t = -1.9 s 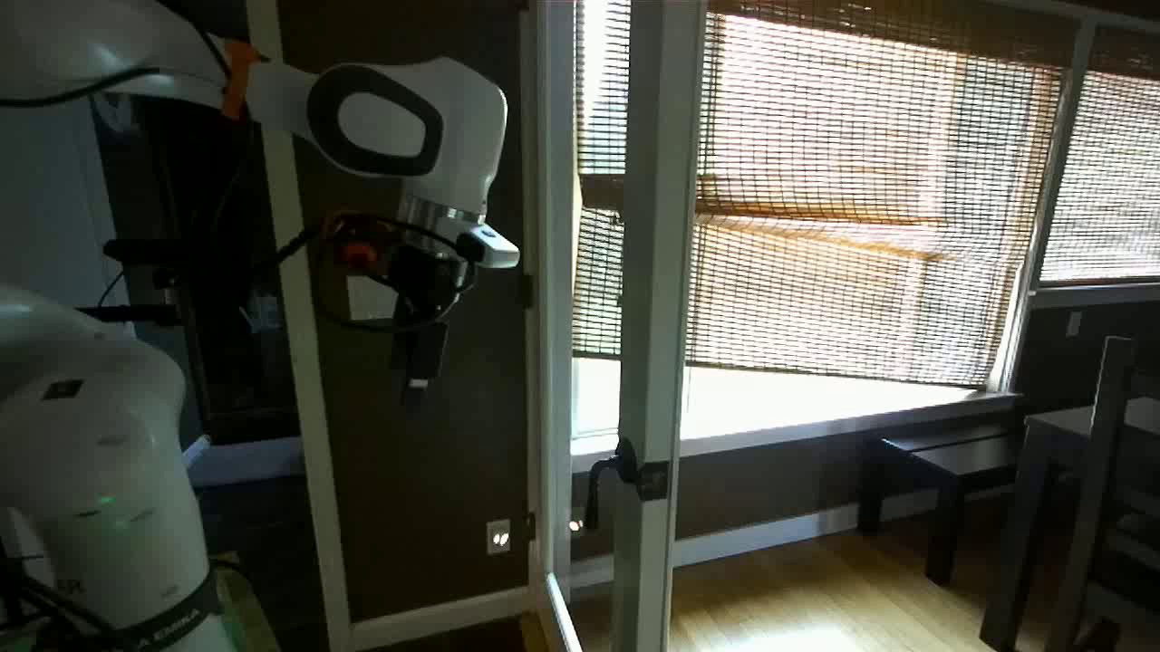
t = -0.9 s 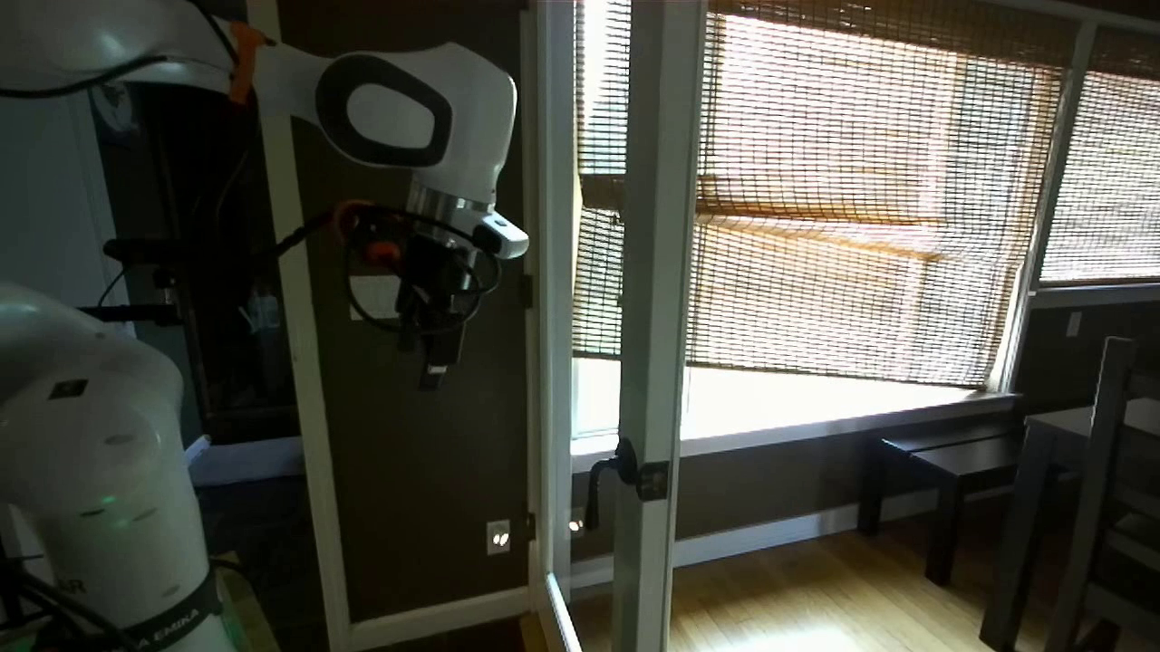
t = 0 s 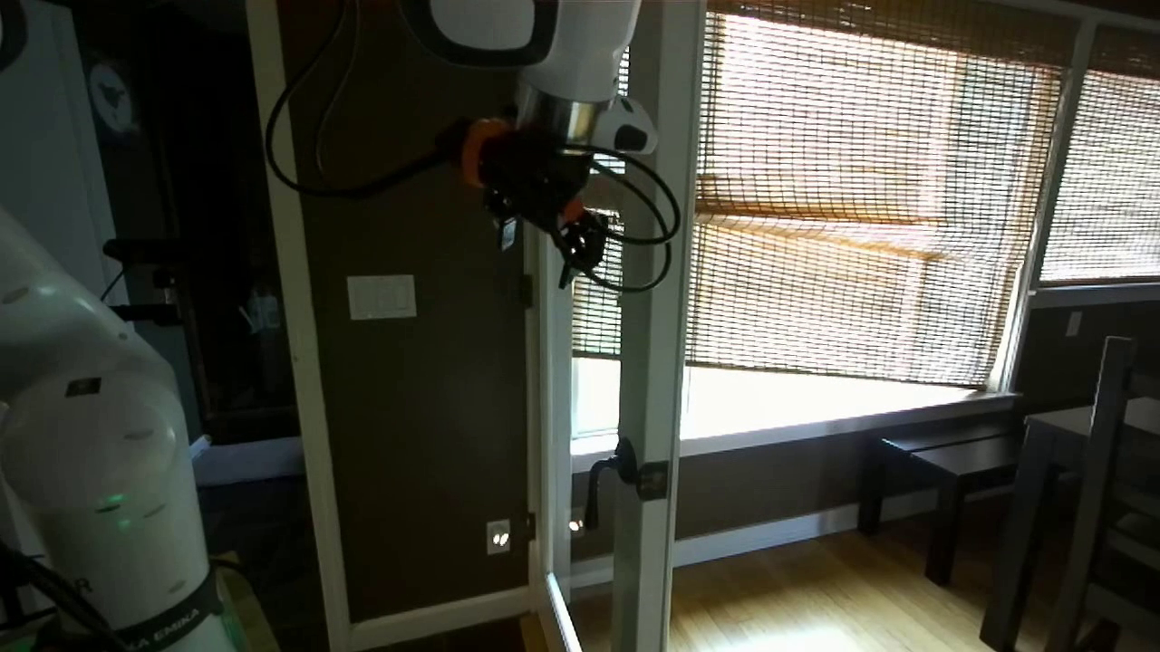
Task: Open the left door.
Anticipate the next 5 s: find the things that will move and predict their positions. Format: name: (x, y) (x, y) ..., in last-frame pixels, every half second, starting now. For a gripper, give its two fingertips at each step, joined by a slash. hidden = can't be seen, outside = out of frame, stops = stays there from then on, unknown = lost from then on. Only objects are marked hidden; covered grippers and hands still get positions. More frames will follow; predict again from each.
white-framed glass door: (620, 322) (620, 322) (620, 322) (620, 322) (620, 322) (619, 322) (618, 322) (609, 322) (585, 322) (559, 322) (541, 322)
gripper: (564, 286)/(508, 250) (575, 274)/(517, 239) (608, 273)/(549, 239) (645, 270)/(582, 240) (684, 269)/(617, 246) (685, 276)/(619, 255) (688, 274)/(622, 257) (672, 276)/(606, 256) (625, 287)/(557, 257) (659, 280)/(588, 249) (719, 304)/(647, 276)

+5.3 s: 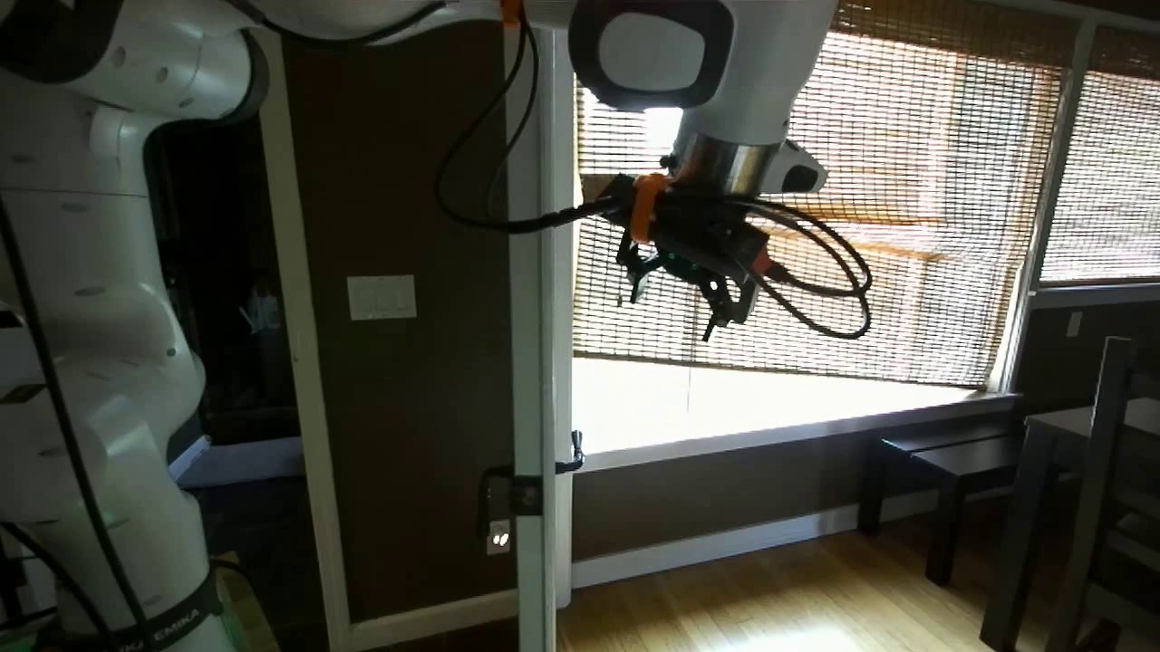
white-framed glass door: (535, 322) (535, 322) (533, 322) (531, 322) (499, 322) (467, 322) (449, 322) (437, 322) stops
gripper: (704, 337)/(638, 302) (639, 359)/(590, 311) (619, 354)/(579, 302) (601, 362)/(565, 307) (532, 358)/(506, 295) (510, 352)/(487, 287) (499, 351)/(477, 284) (458, 348)/(440, 278) (420, 350)/(407, 280) (390, 333)/(379, 263) (377, 330)/(365, 261)

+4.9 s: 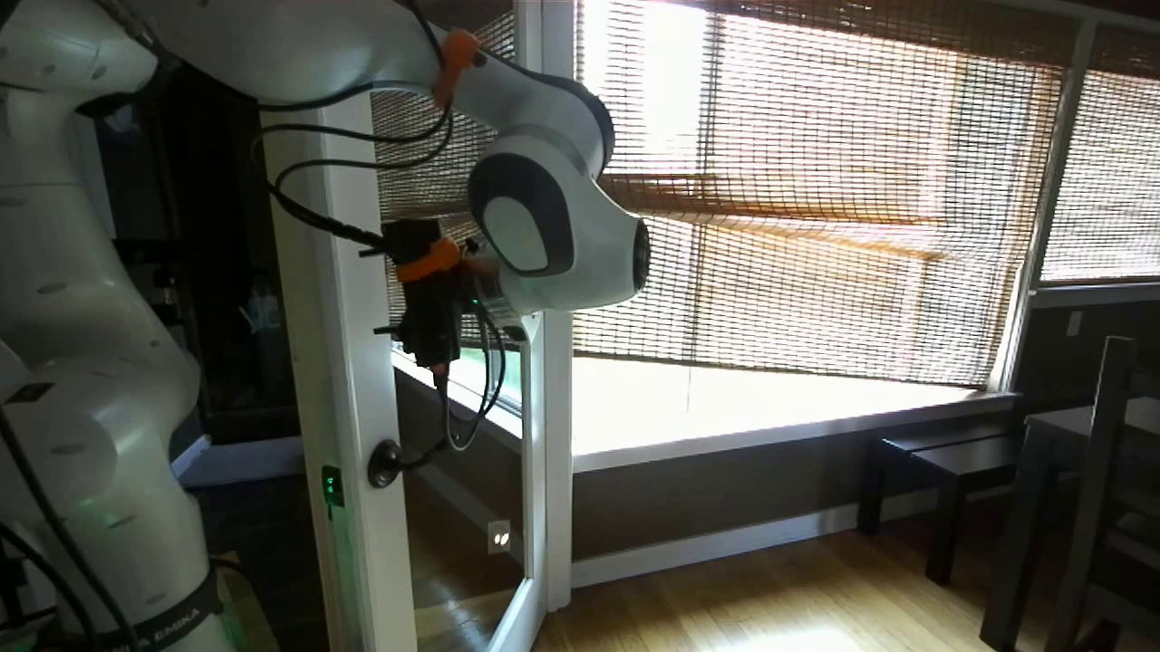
white-framed glass door: (431, 322) (431, 322) (422, 322) (410, 321) (399, 321) (391, 320) (384, 319) stops
gripper: (377, 330)/(365, 261) (371, 331)/(359, 262) (346, 336)/(340, 268) (317, 333)/(315, 266) (276, 328)/(277, 261) (253, 322)/(255, 255) (253, 319)/(257, 253) (241, 320)/(244, 254) (240, 319)/(243, 253) (237, 318)/(240, 253) (229, 316)/(231, 251)

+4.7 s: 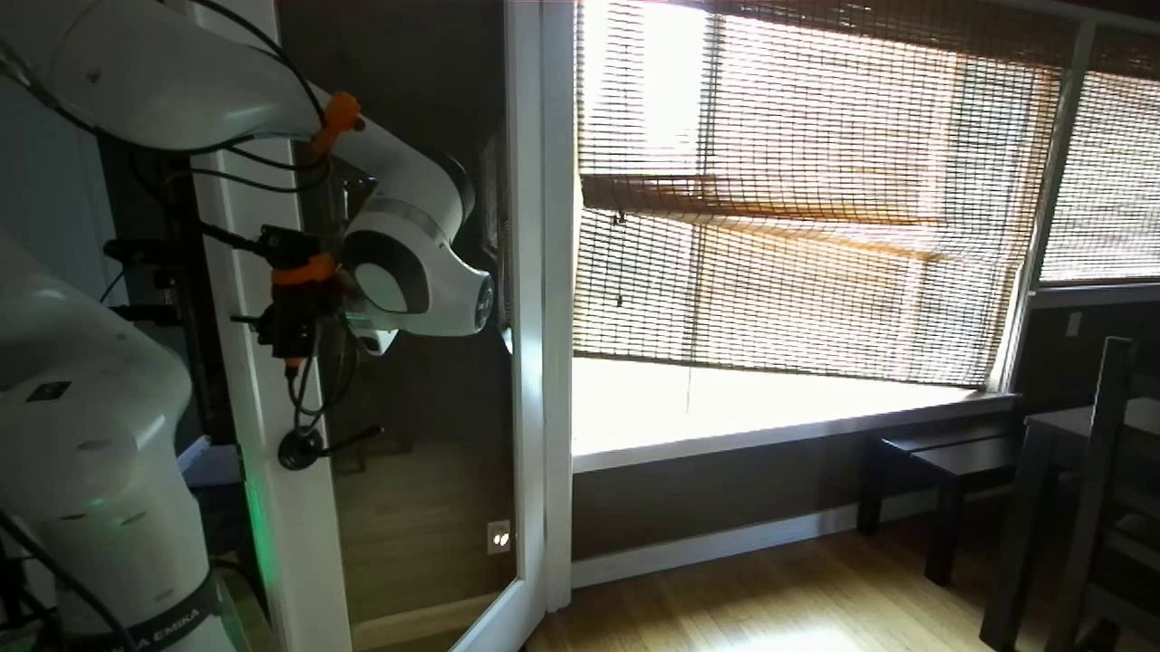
gripper: (234, 317)/(236, 252) (227, 317)/(229, 252) (223, 315)/(225, 250) (218, 310)/(219, 246) (228, 305)/(225, 242) (302, 296)/(282, 233) (402, 315)/(366, 263) (494, 325)/(450, 286) (542, 334)/(497, 305) stops

